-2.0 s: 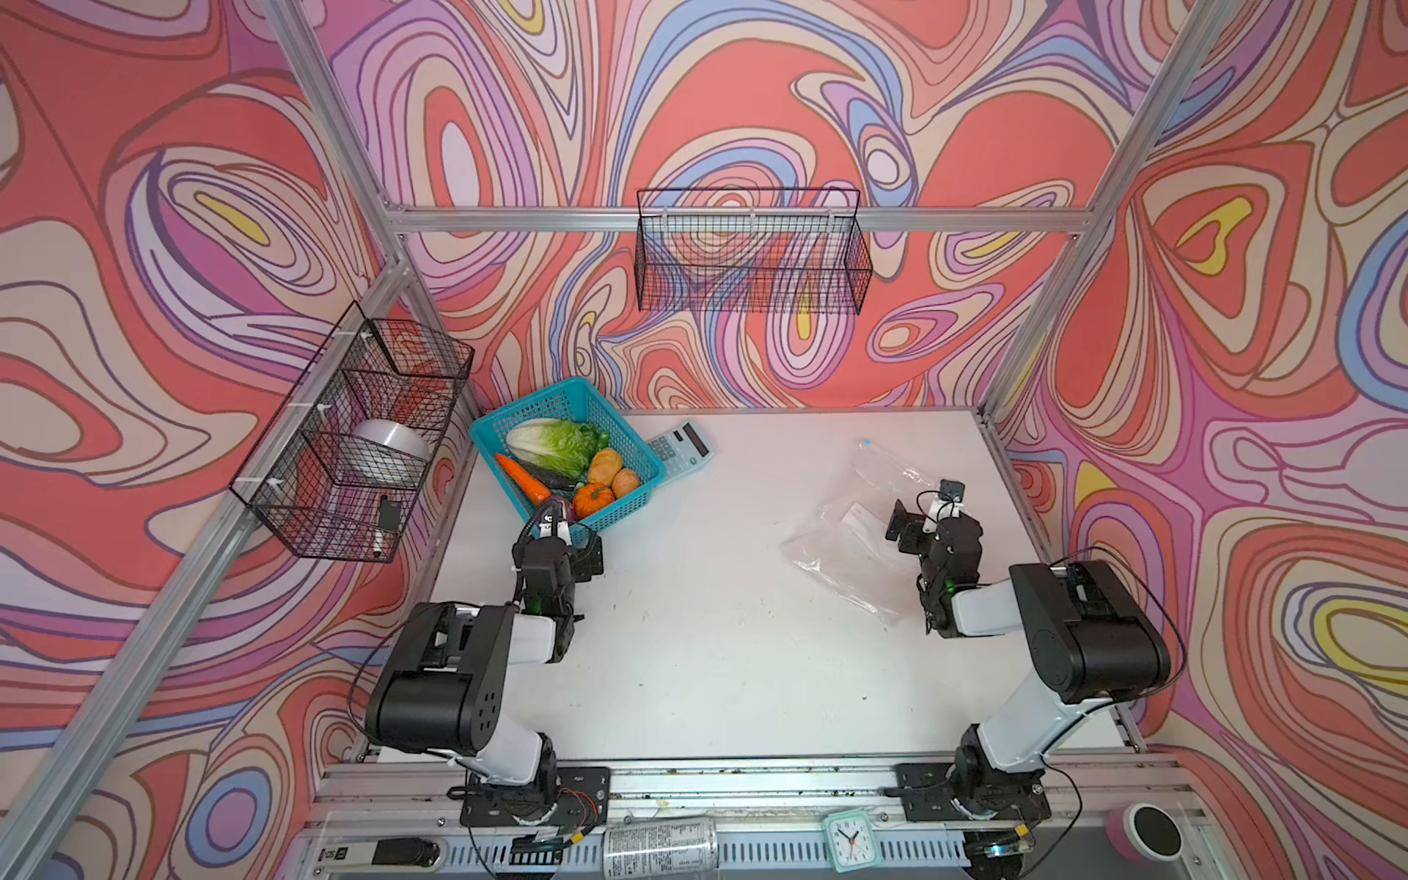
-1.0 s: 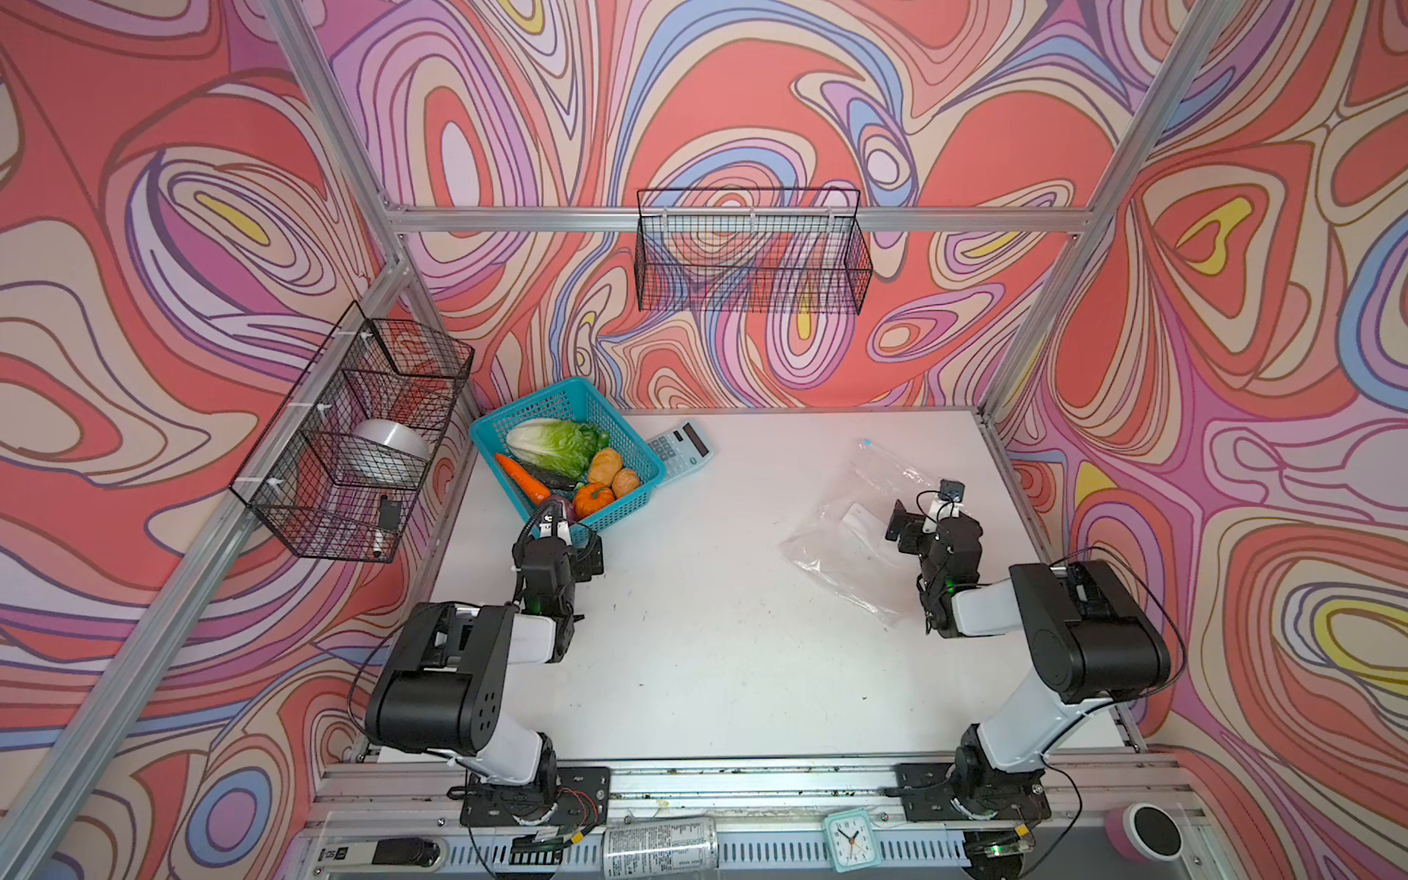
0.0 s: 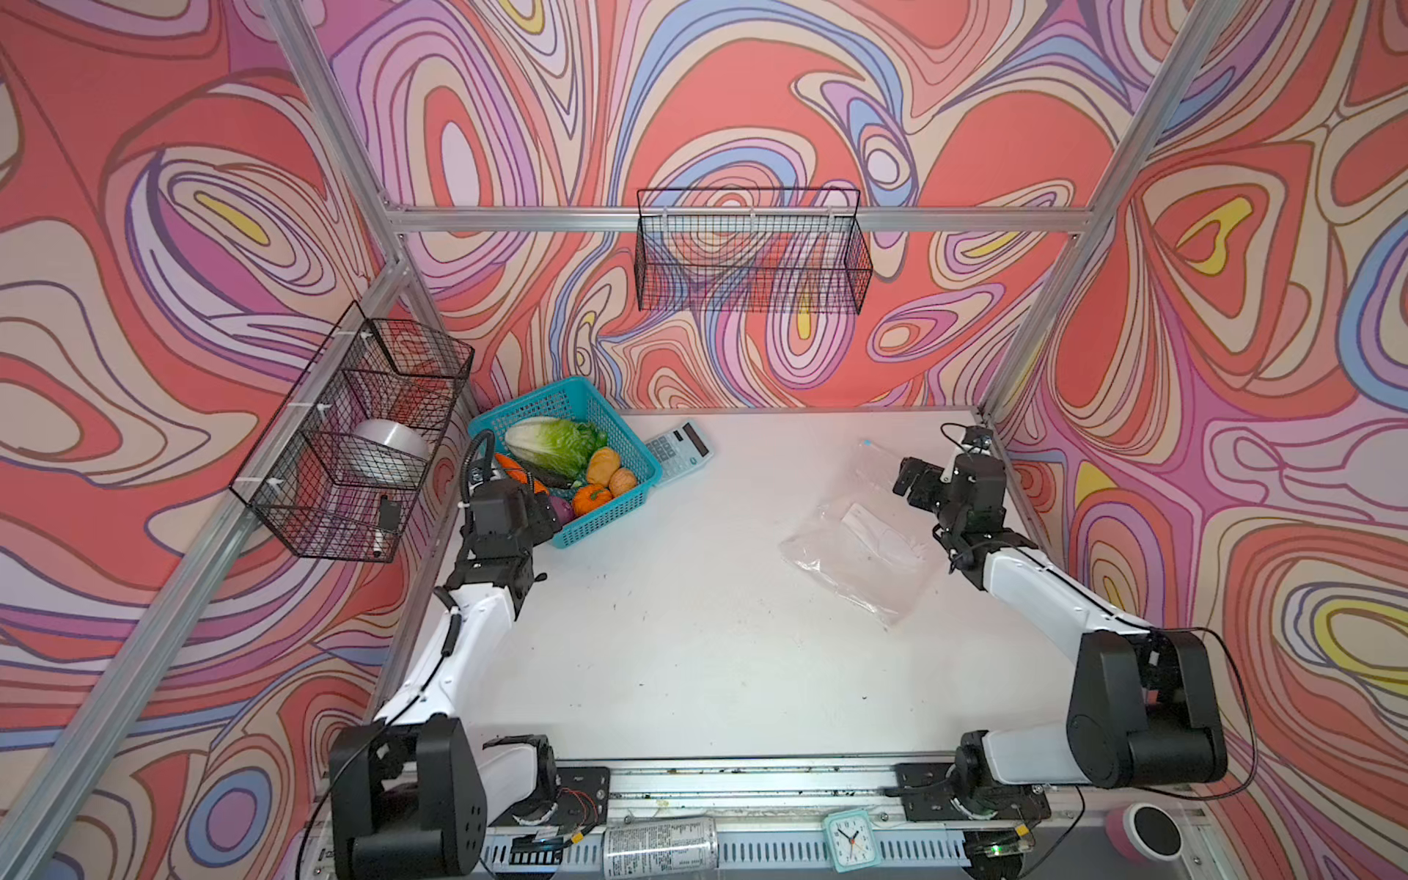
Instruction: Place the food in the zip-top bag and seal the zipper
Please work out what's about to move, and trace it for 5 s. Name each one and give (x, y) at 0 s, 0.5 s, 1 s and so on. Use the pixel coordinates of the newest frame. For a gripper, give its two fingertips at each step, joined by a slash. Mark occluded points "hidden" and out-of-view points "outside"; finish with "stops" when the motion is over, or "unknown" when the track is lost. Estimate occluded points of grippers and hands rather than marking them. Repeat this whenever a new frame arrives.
teal plastic basket: (568, 458) (568, 458) (566, 464) (566, 495) (598, 520) (640, 512) stops
clear zip-top bag: (876, 530) (876, 530) (876, 530) (876, 530) (876, 530) (876, 530) (876, 529) (878, 522) (879, 515) (872, 514) (825, 556)
orange tomato: (592, 499) (592, 499) (592, 506) (600, 538) (647, 560) (701, 528) stops
purple onion: (559, 508) (559, 508) (558, 515) (554, 543) hidden hidden hidden hidden hidden (708, 548) (708, 548)
orange carrot: (524, 477) (524, 477) (522, 484) (520, 517) (541, 554) hidden hidden hidden hidden (645, 554) (645, 554)
green napa cabbage: (557, 444) (557, 444) (555, 450) (553, 480) (573, 512) (605, 518) stops
yellow-brown potato: (603, 466) (603, 466) (602, 472) (606, 499) (637, 521) (667, 499) hidden hidden hidden (675, 497) (675, 497)
yellow-brown potato: (623, 482) (623, 482) (623, 488) (630, 516) (668, 532) (707, 502) stops
robot's left gripper: (491, 522)/(539, 501) (518, 546)/(546, 526) (530, 530)/(534, 526) (533, 583)/(539, 578) (608, 624)/(638, 598) (701, 583)/(733, 562) (697, 530)/(748, 513) (674, 503)/(719, 484) (677, 488)/(718, 474) (706, 450)/(737, 437) (748, 480)/(773, 454)
robot's right gripper: (904, 462)/(954, 479) (890, 469)/(939, 486) (884, 467)/(934, 482) (872, 467)/(920, 483) (828, 472)/(874, 484) (905, 469)/(951, 494) (949, 522)/(980, 549) (947, 523)/(953, 529) (923, 490)/(924, 491) (905, 431)/(906, 431) (816, 501)/(817, 500)

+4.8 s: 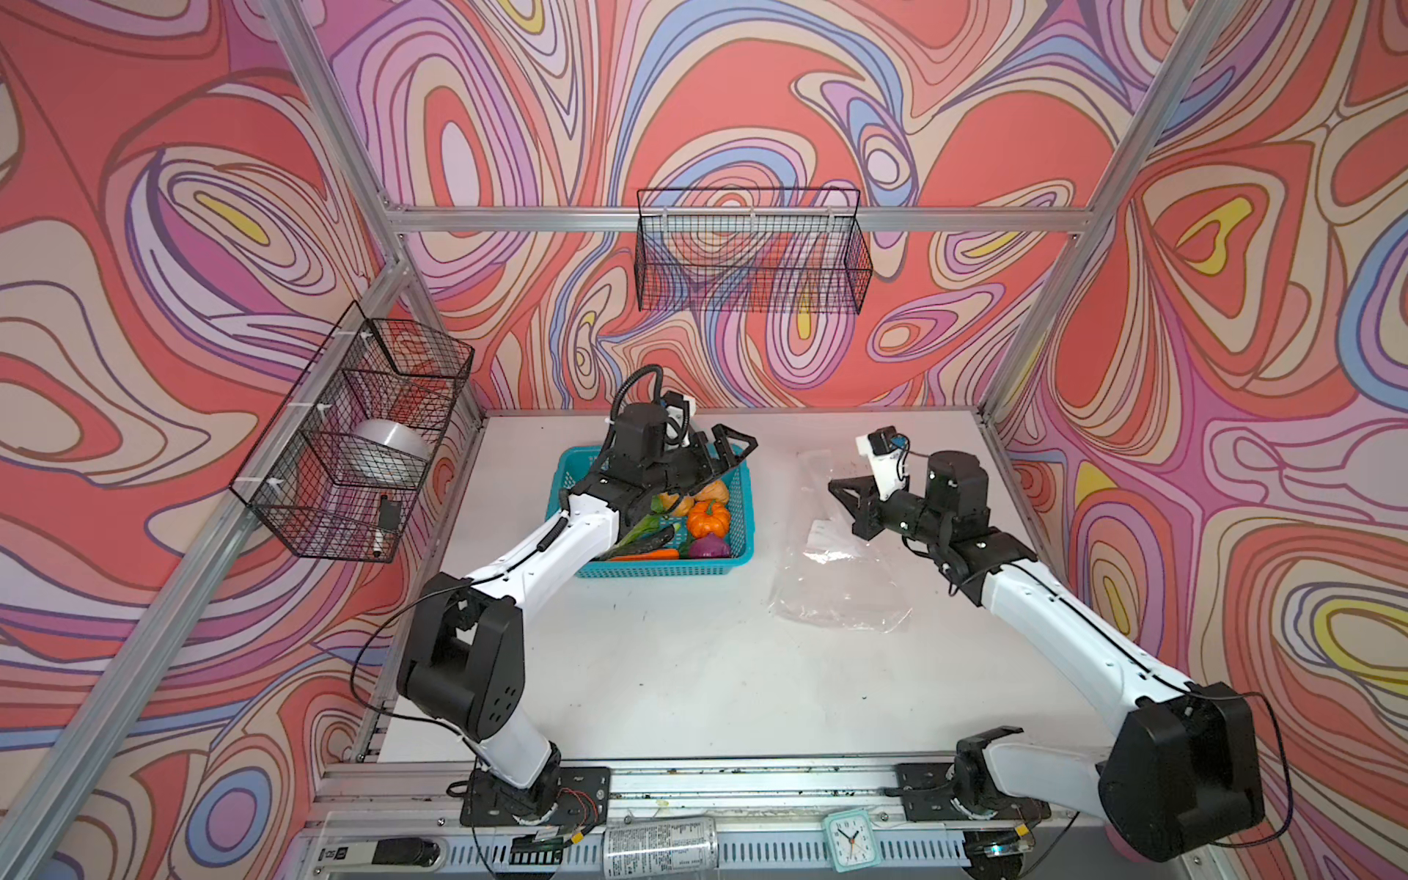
clear zip-top bag: (836, 550) (808, 566) (801, 573) (801, 577) (800, 581) (797, 579) (793, 574) (795, 586) (802, 606) (803, 590) (814, 504)
robot's left gripper: (726, 465)/(756, 444) (758, 492)/(776, 462) (768, 485)/(782, 454) (780, 482)/(784, 472) (788, 502)/(797, 478) (788, 490)/(788, 490) (763, 466)/(764, 466) (769, 484)/(769, 484) (774, 513)/(774, 513) (785, 504)/(786, 504) (810, 459)/(811, 459)
robot's right gripper: (830, 485)/(831, 485) (814, 493)/(815, 493) (807, 501)/(808, 500) (809, 504)/(810, 504) (804, 513)/(804, 512) (806, 515)/(807, 514) (796, 532)/(832, 498) (788, 455)/(824, 440) (793, 497)/(824, 501) (794, 522)/(813, 526) (836, 487)/(836, 487)

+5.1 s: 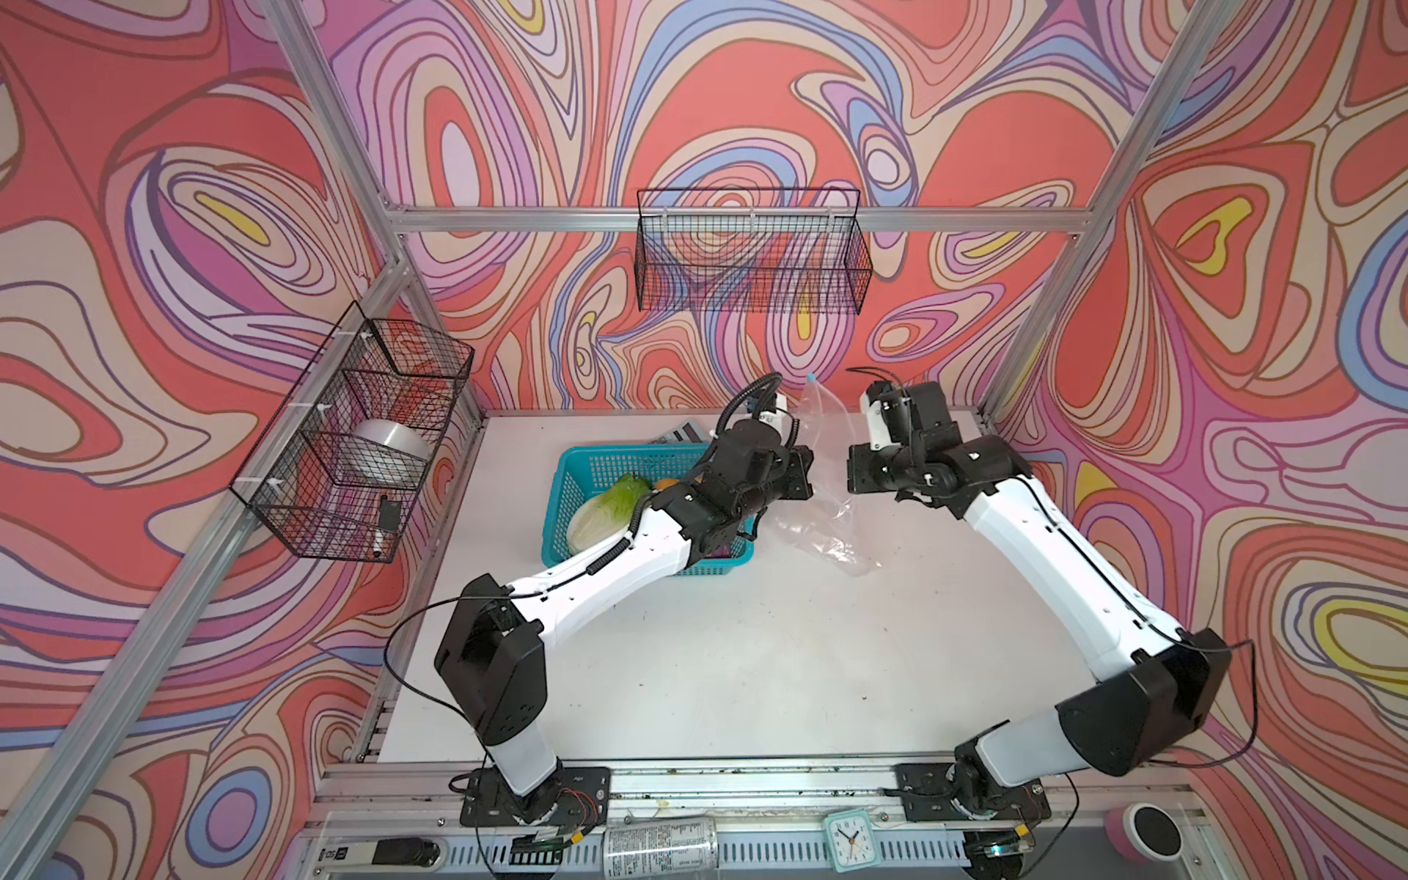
robot's left gripper: (811, 455)/(812, 455) (760, 508)/(760, 507) (734, 513)/(735, 513) (713, 508)/(748, 501) (669, 473)/(714, 472) (687, 491)/(730, 500) (690, 510)/(729, 518) (690, 523)/(735, 533) (693, 521)/(737, 530) (702, 520)/(735, 526) (701, 503)/(736, 508)
robot's right gripper: (855, 466)/(856, 466) (844, 494)/(845, 494) (826, 491)/(827, 491) (818, 486)/(819, 487) stops

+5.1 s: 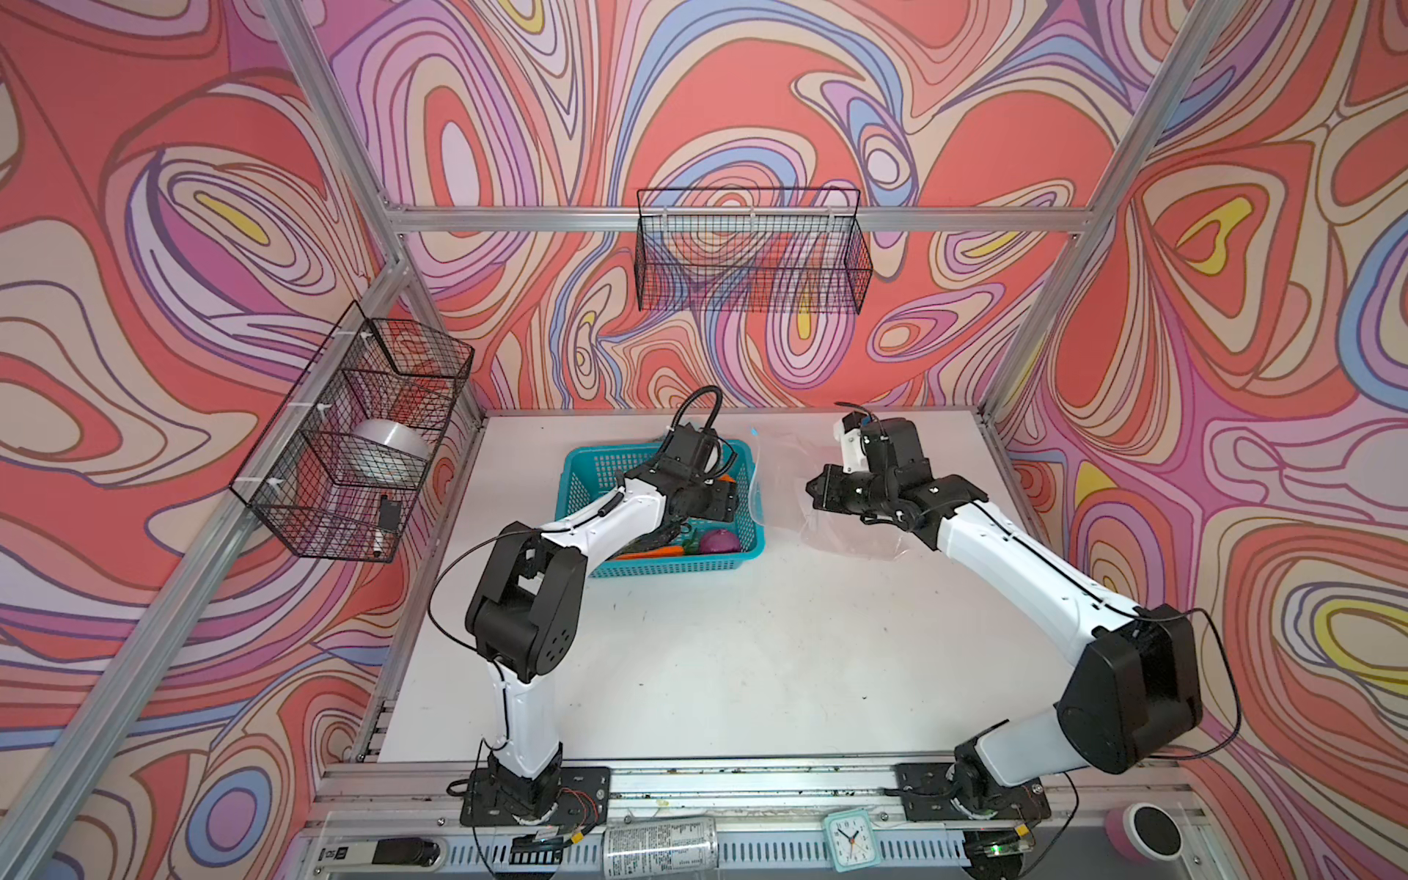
orange tomato: (722, 493) (727, 472) (743, 465) (775, 477) (807, 496) (840, 516) (853, 518) stops
robot's left gripper: (701, 499)/(736, 503) (691, 487)/(728, 491) (743, 468)/(778, 475) (766, 493)/(800, 493) (761, 497)/(797, 501) (750, 501)/(799, 506) (742, 485)/(793, 489) (685, 473)/(737, 473) (692, 520)/(737, 523) (692, 533)/(738, 539) (694, 546)/(737, 555)

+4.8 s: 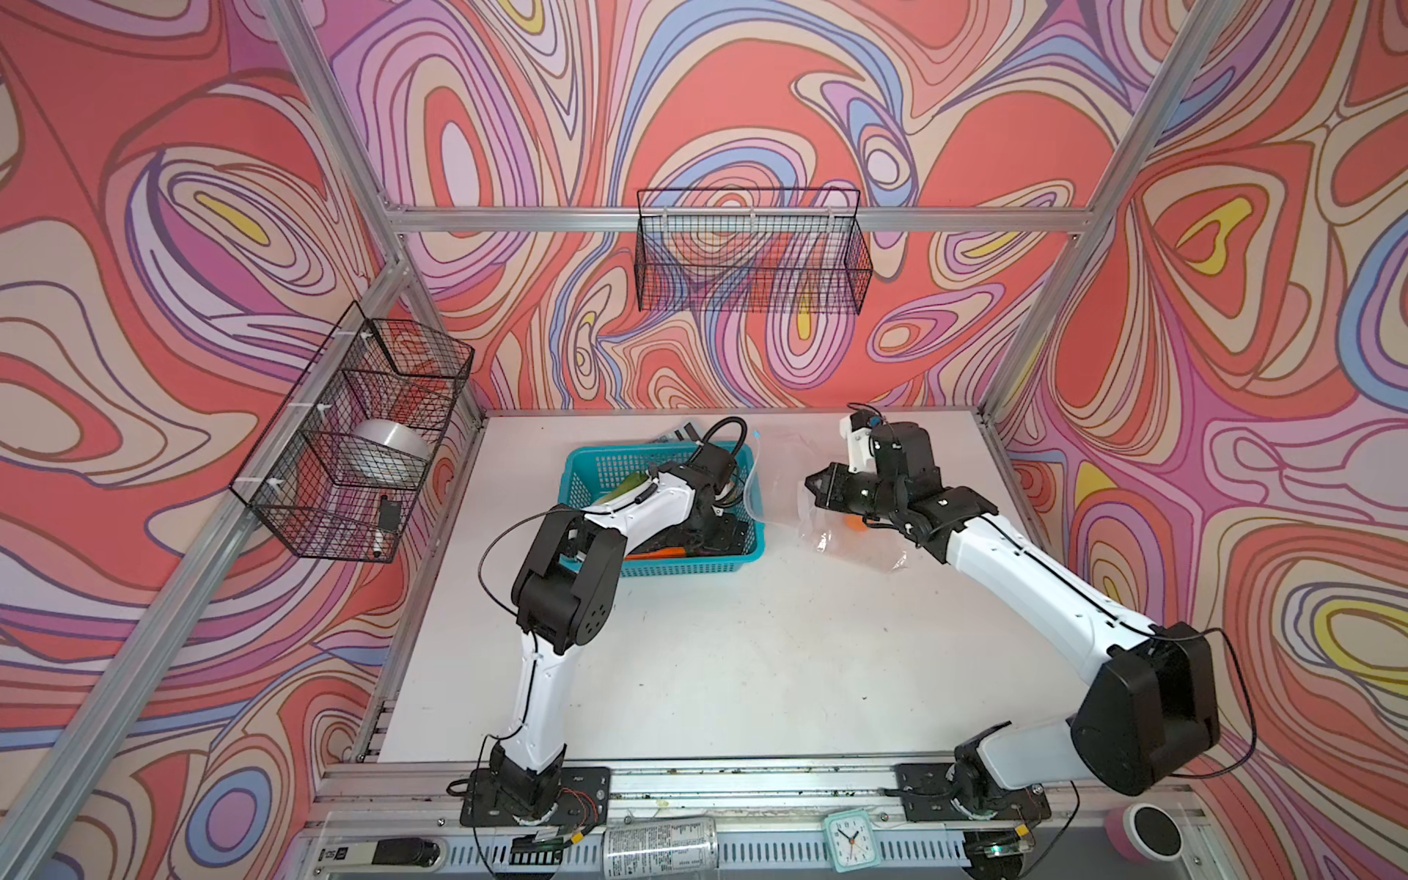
orange carrot: (651, 552) (653, 554) (660, 546) (668, 535) (672, 533) (673, 537) (675, 538) (674, 539) (670, 536) (675, 532) (684, 530)
robot's left gripper: (695, 544)/(739, 552) (697, 547)/(733, 555) (697, 537)/(734, 545) (693, 493)/(733, 501) (700, 489)/(739, 496) (699, 499)/(736, 505) (691, 498)/(736, 504) (694, 505)/(729, 508) (688, 485)/(727, 488) (691, 480)/(729, 482) (677, 480)/(725, 478)

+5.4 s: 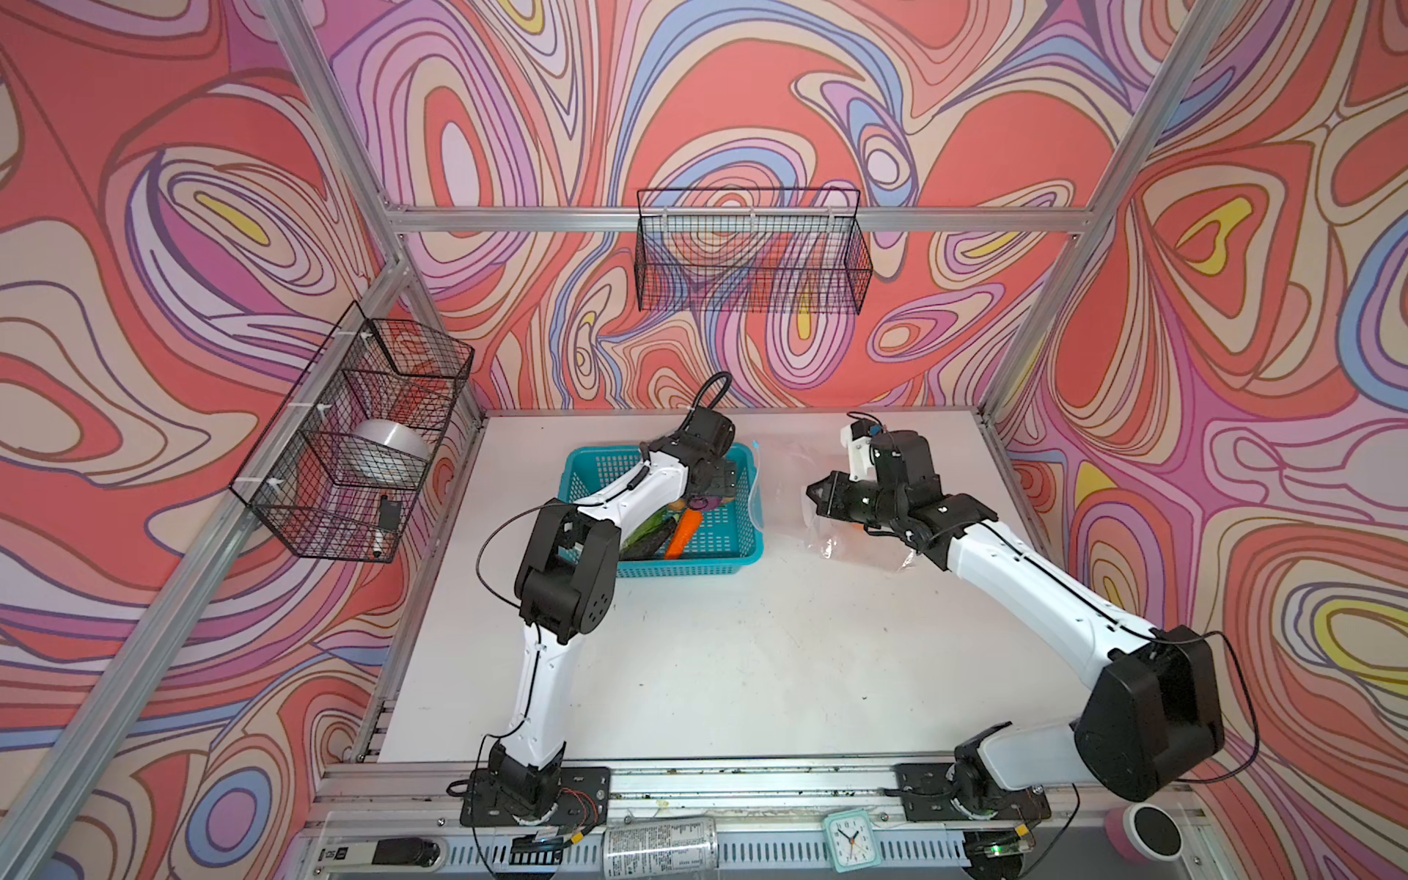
purple onion: hidden hidden (713, 506) hidden hidden (717, 537) stops
robot's left gripper: (678, 483)/(724, 482) (683, 491)/(721, 491) (689, 486)/(729, 486) (688, 516)/(726, 516) (691, 503)/(723, 504) (701, 486)/(735, 486) (701, 500)/(735, 508) (690, 504)/(731, 509) (694, 526)/(735, 523) stops

